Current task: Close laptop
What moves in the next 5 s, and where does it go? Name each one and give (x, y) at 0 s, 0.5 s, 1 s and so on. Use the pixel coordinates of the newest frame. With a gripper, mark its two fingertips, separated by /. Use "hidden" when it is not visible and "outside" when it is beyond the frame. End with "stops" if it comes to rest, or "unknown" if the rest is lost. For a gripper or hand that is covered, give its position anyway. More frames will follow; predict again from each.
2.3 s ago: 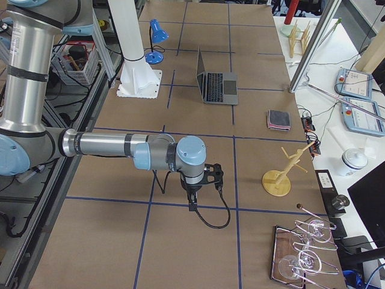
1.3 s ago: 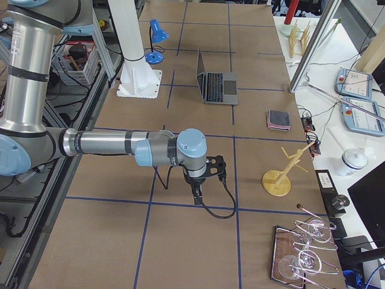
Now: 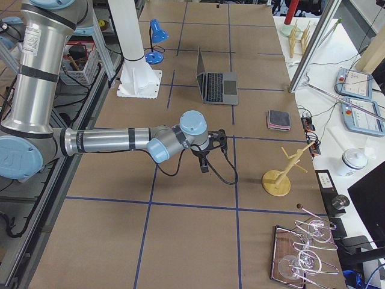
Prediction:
left gripper: (205, 173)/(205, 171) (200, 157)/(200, 155) (194, 141)/(193, 140) (187, 127)/(186, 126) (178, 116)/(178, 115) (175, 107)/(175, 105) (176, 100)/(176, 99) (178, 96)/(178, 95) (179, 91)/(179, 90) (180, 90)/(180, 89) (183, 88)/(183, 87)
right gripper: (218, 8)/(218, 7) (214, 17)/(214, 16) (208, 25)/(208, 24) (202, 33)/(202, 31) (195, 40)/(195, 39) (191, 48)/(191, 47) (189, 52)/(189, 50) (190, 53)/(190, 51) (191, 53)/(191, 52) (191, 53)/(191, 52) (194, 52)/(194, 51)

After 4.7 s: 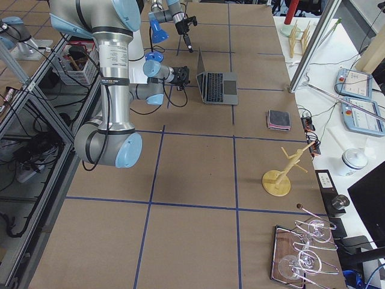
left gripper: (180, 90)/(180, 89) (184, 87)/(184, 85) (187, 83)/(187, 82) (194, 84)/(194, 82) (200, 84)/(200, 83) (210, 87)/(210, 86) (220, 90)/(220, 89) (225, 95)/(225, 93) (225, 96)/(225, 95) (224, 102)/(224, 101) (224, 130)/(223, 128)
right gripper: (191, 52)/(191, 51) (195, 51)/(195, 50) (198, 51)/(198, 49) (204, 51)/(204, 50) (210, 52)/(210, 50) (218, 55)/(218, 54) (227, 59)/(227, 58) (229, 67)/(229, 66) (227, 60)/(227, 59) (221, 44)/(221, 43) (214, 26)/(214, 25)

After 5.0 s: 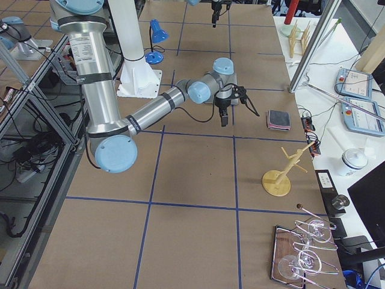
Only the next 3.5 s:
left gripper: (224, 126)/(224, 125) (215, 167)/(215, 165) (210, 180)/(209, 179) (205, 190)/(205, 188) (200, 199)/(200, 197) stops
right gripper: (214, 28)/(214, 27) (211, 8)/(211, 7) outside outside outside outside outside outside

